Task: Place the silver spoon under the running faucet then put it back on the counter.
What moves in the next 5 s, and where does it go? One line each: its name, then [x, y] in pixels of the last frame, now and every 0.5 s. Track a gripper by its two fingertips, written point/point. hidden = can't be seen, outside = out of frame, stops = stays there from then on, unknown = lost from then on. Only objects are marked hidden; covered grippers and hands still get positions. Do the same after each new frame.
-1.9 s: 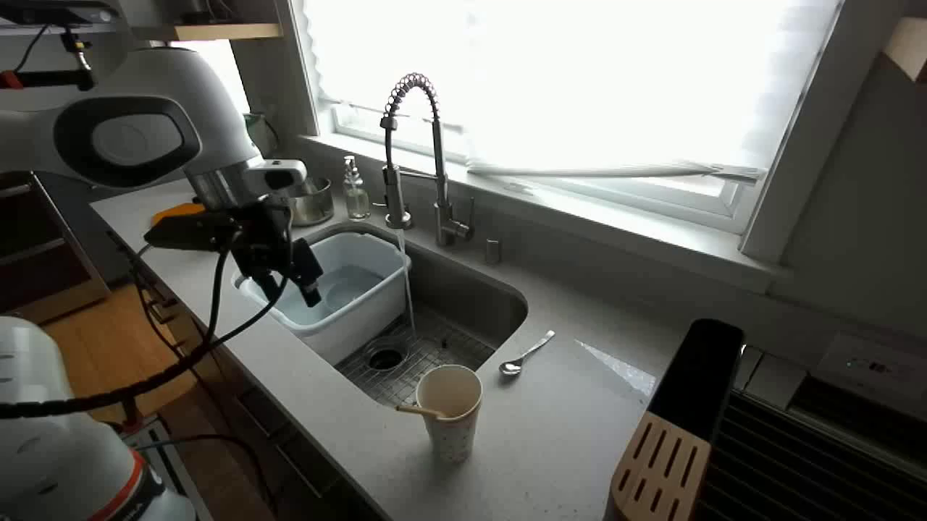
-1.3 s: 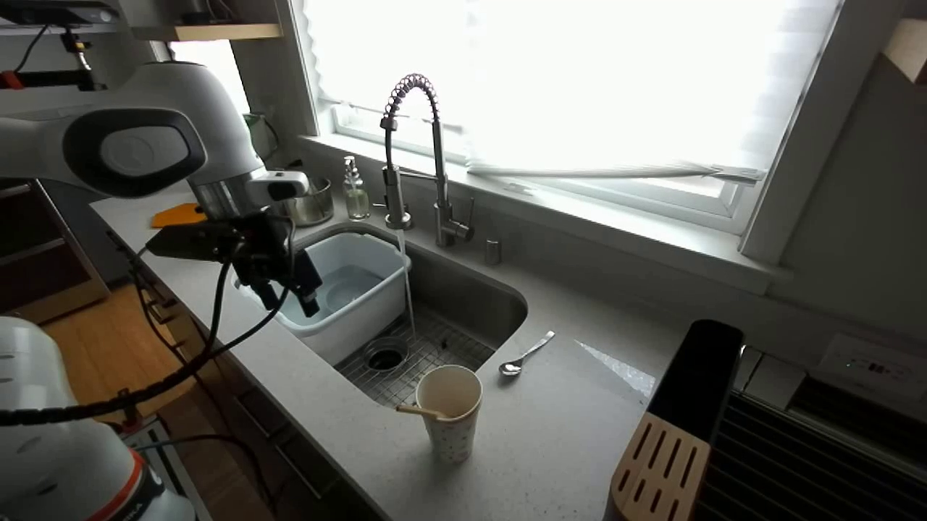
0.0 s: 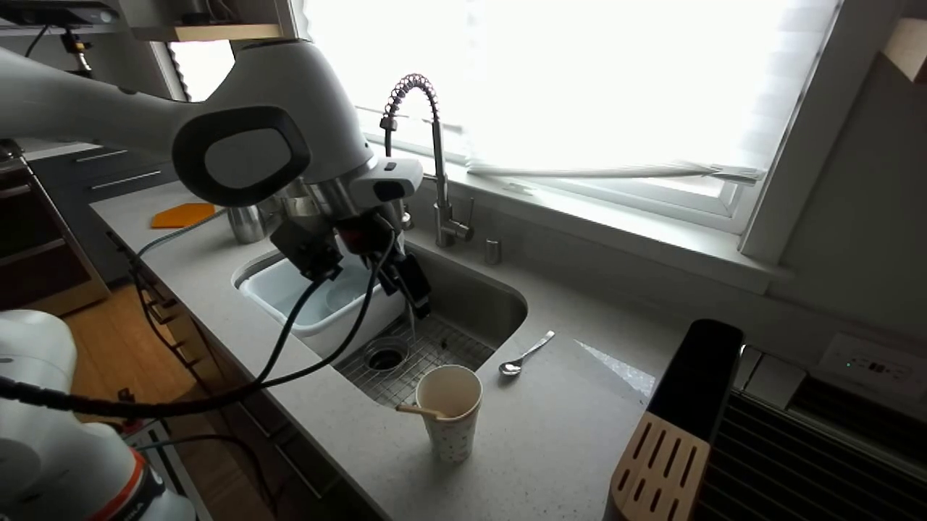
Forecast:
gripper: [425, 315]/[395, 294] [427, 315]/[398, 294] [436, 314]/[406, 286] [468, 317]/[440, 286] [503, 311]/[473, 282] [516, 314]/[486, 285] [527, 322]/[496, 296] [531, 337]/[501, 311] [539, 348]/[510, 320] [541, 357]/[514, 330] [542, 360]/[517, 335]

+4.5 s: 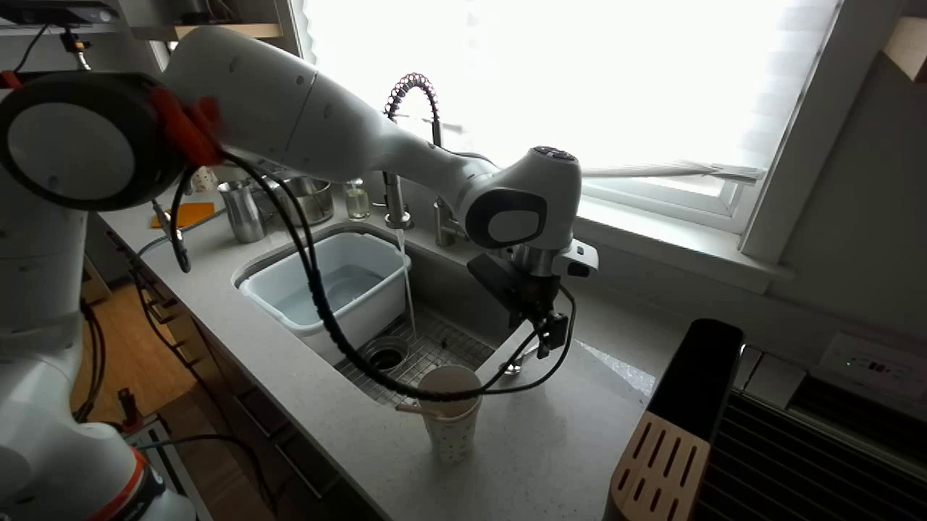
silver spoon: [524, 356] [524, 356] [524, 356] [524, 356] [526, 356] [525, 338] [522, 313] [515, 286] [492, 259] [482, 256] [473, 250]
gripper: [541, 357]/[515, 331] [542, 360]/[517, 336] [536, 359]/[524, 347] [540, 361]/[526, 347] [535, 357]/[532, 354] [540, 349]/[537, 346] [539, 321]/[536, 318] [527, 290]/[524, 287] [500, 261]/[498, 259] [490, 258]/[488, 256] [484, 253]/[483, 251]

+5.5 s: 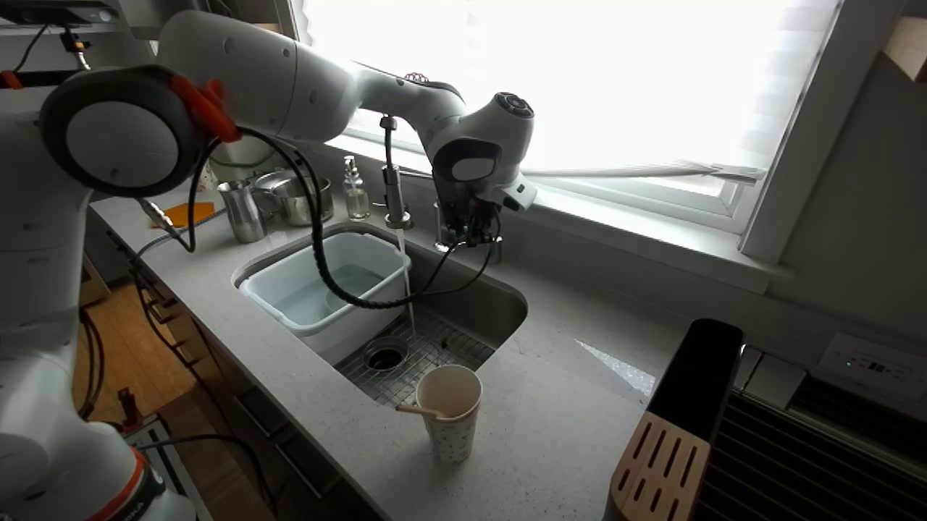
silver spoon: [462, 245] [451, 246] [442, 246] [436, 246] [431, 245] [427, 247] [425, 258] [434, 269] [455, 282] [493, 295] [536, 313]
gripper: [471, 248]/[470, 245] [457, 251]/[456, 248] [448, 251]/[447, 248] [442, 250]/[441, 247] [437, 249]/[436, 246] [433, 250]/[433, 247] [429, 259]/[429, 256] [435, 276]/[434, 274] [453, 285]/[453, 282] [501, 299]/[500, 296] [544, 315]/[543, 312]

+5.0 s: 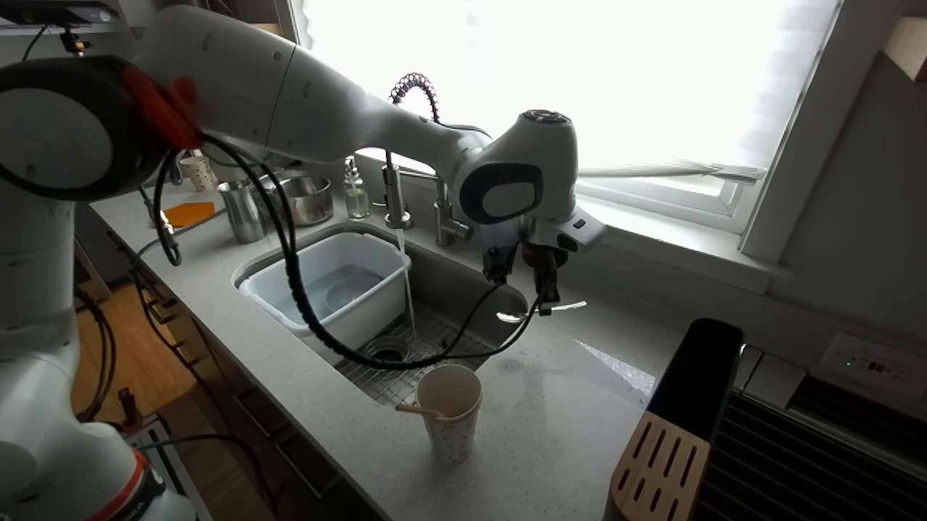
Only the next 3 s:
silver spoon: [536, 313] [540, 323] [538, 338] [540, 353] stops
wooden chopsticks: [422, 412] [417, 408] [386, 391] [371, 396] [379, 401] [396, 412] [403, 417]
gripper: [544, 315]/[543, 312] [547, 328]/[547, 324] [542, 340]/[542, 336] [544, 358]/[544, 354] [544, 368]/[547, 345] [556, 357]/[558, 318] [557, 323]/[555, 287]

